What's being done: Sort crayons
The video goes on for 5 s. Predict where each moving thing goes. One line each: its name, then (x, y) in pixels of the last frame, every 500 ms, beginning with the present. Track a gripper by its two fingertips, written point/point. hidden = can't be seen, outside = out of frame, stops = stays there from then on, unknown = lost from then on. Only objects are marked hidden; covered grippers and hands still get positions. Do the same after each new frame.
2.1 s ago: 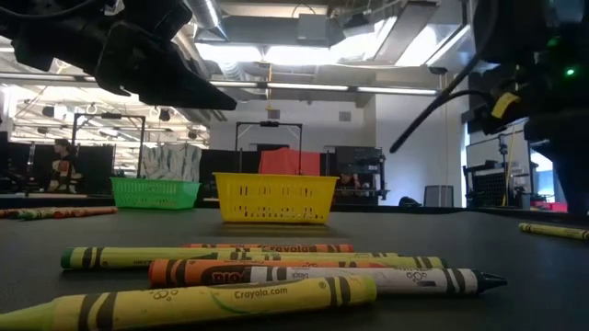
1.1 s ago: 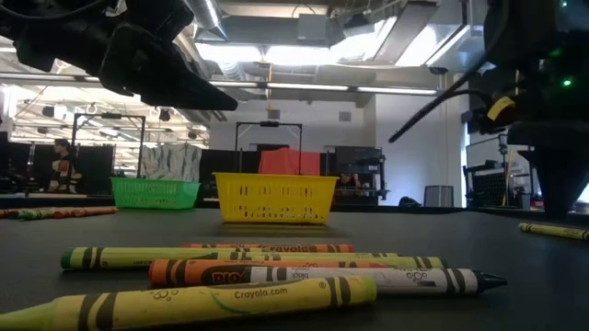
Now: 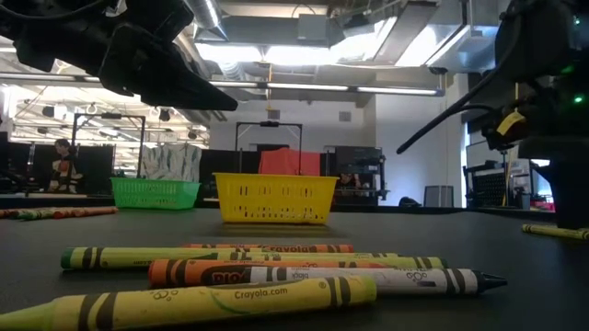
yellow crayon: (559, 232) (559, 232) (559, 232) (559, 232) (559, 232) (559, 232) (559, 232) (558, 232) (552, 232) (553, 200) hidden
left gripper: (237, 103)/(234, 109) (237, 103)/(234, 109) (237, 103)/(234, 109) (237, 101)/(235, 108) (239, 97)/(237, 105) (239, 97)/(237, 104) (239, 96)/(237, 104) (240, 95)/(237, 104) (241, 93)/(237, 102) (241, 92)/(237, 101) (237, 88)/(233, 97)
right gripper: (572, 231)/(564, 228) (571, 203)/(563, 200) outside outside outside outside outside (549, 237)/(559, 229) (550, 239)/(555, 232) (572, 205)/(567, 200) outside

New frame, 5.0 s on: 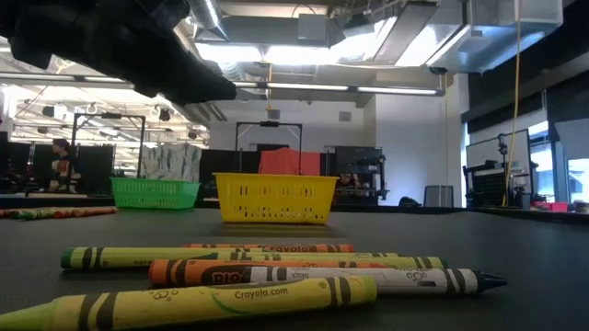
orange crayon: (91, 211) (91, 211) (91, 211) (91, 211) (91, 211) (91, 211) (91, 211) (91, 211) (94, 211) (98, 211) (112, 199)
yellow-green crayon: (49, 214) (49, 214) (49, 214) (49, 214) (49, 214) (49, 214) (49, 214) (49, 214) (49, 214) (41, 214) (33, 214)
dark green crayon: (41, 213) (41, 213) (41, 213) (41, 213) (41, 213) (41, 213) (41, 213) (41, 213) (41, 213) (34, 213) (25, 212)
left gripper: (237, 88)/(233, 97) (222, 72)/(220, 85) (221, 65)/(223, 80) (188, 114)/(186, 121) (159, 156)/(155, 156) (148, 168)/(141, 166) (136, 179)/(127, 176) (122, 202)/(110, 196) (125, 212)/(116, 207) (133, 213)/(127, 210) (142, 200)/(139, 198)
right gripper: outside outside outside outside (413, 194)/(410, 185) (401, 167)/(398, 158) (388, 140)/(386, 131) stops

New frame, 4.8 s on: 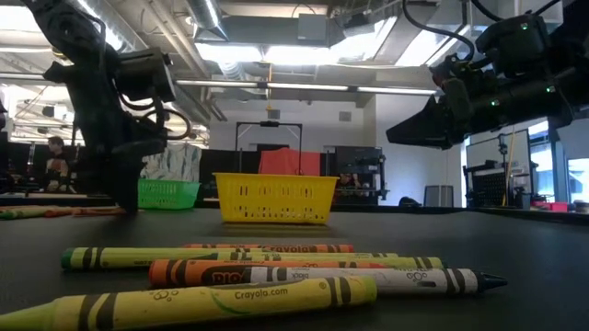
orange crayon: (99, 211) (130, 180) (160, 148) hidden hidden hidden hidden hidden hidden hidden hidden
red-orange crayon: (66, 212) (66, 212) (65, 212) (65, 212) (65, 212) (65, 212) (65, 212) (67, 212) (70, 212) (91, 197) (136, 158)
yellow-green crayon: (33, 214) (32, 214) (31, 214) (31, 214) (31, 214) (31, 214) (31, 214) (31, 214) (28, 213) (30, 212) (48, 212)
dark green crayon: (26, 212) (25, 212) (24, 212) (24, 212) (24, 212) (24, 212) (24, 212) (24, 212) (21, 212) (24, 213) (38, 213)
left gripper: (133, 213)/(130, 211) (156, 180)/(152, 178) (179, 147)/(175, 146) (174, 155)/(170, 155) (182, 166)/(176, 164) (157, 181)/(147, 178) (107, 197)/(90, 194) (101, 209)/(88, 204) (102, 216)/(94, 210) (124, 198)/(120, 195) (164, 157)/(160, 155)

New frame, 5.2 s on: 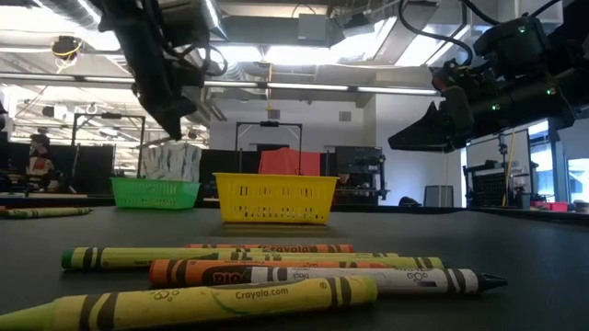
red-orange crayon: (155, 143) (159, 156) (156, 171) (155, 184) hidden hidden hidden hidden hidden hidden hidden
yellow-green crayon: (55, 212) (67, 213) (66, 213) (66, 213) (66, 213) (66, 213) (66, 213) (66, 213) (68, 214) (71, 214) (82, 211)
left gripper: (179, 140)/(176, 139) (181, 154)/(177, 154) (175, 167)/(171, 167) (172, 185)/(165, 183) (174, 178)/(166, 175) (172, 163)/(161, 159) (140, 172)/(114, 165) (108, 197)/(85, 189) (96, 211)/(82, 203) (88, 222)/(87, 214) (97, 220)/(98, 213)

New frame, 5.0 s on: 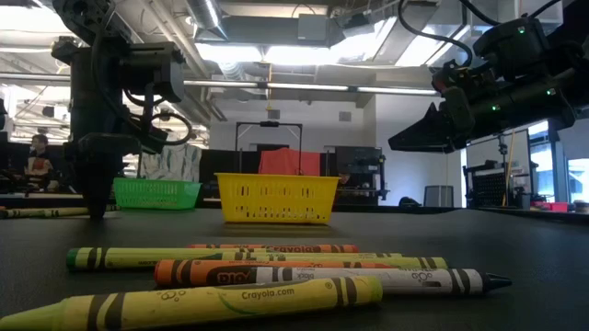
yellow-green crayon: (82, 211) (126, 175) (220, 116) (279, 85) (292, 87) (299, 89) (336, 86) (433, 71) hidden hidden hidden
left gripper: (97, 220)/(98, 213) (147, 175)/(144, 171) (237, 107)/(233, 108) (290, 70)/(286, 74) (302, 70)/(299, 74) (302, 70)/(299, 76) (301, 69)/(297, 78) (296, 60)/(294, 71) (283, 41)/(281, 54) (233, 81)/(230, 87) (183, 121)/(178, 121)
right gripper: (391, 149)/(387, 141) (389, 145)/(385, 136) (370, 126)/(369, 112) (323, 101)/(326, 84) (284, 103)/(287, 90) (283, 111)/(285, 104) (330, 110)/(330, 103) (444, 104)/(442, 95) outside outside outside

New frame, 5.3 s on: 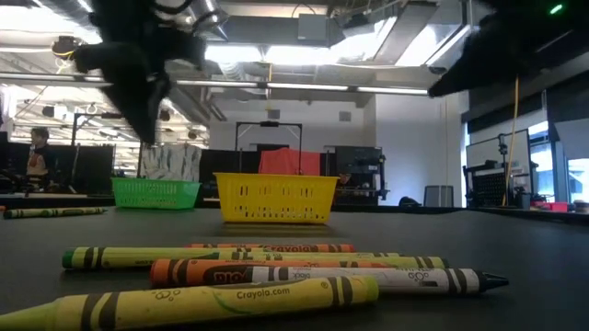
dark green crayon: (54, 212) (54, 212) (54, 212) (52, 213) (51, 213) (50, 213) (52, 213) (52, 212) (52, 212) (62, 213) (71, 213)
red crayon: (1, 209) (1, 209) (1, 209) (1, 209) (1, 209) (1, 209) (1, 209) (1, 209) (1, 209) (24, 211) (48, 214)
left gripper: (153, 144)/(147, 141) outside outside outside outside outside outside outside (55, 197)/(50, 194) (49, 204)/(45, 200) (43, 211)/(41, 206)
right gripper: (430, 95)/(429, 90) (397, 126)/(395, 122) (369, 153)/(368, 148) (367, 160)/(365, 155) (365, 167)/(362, 161) (362, 172)/(360, 167) (362, 173)/(359, 168) (362, 175)/(360, 169) stops

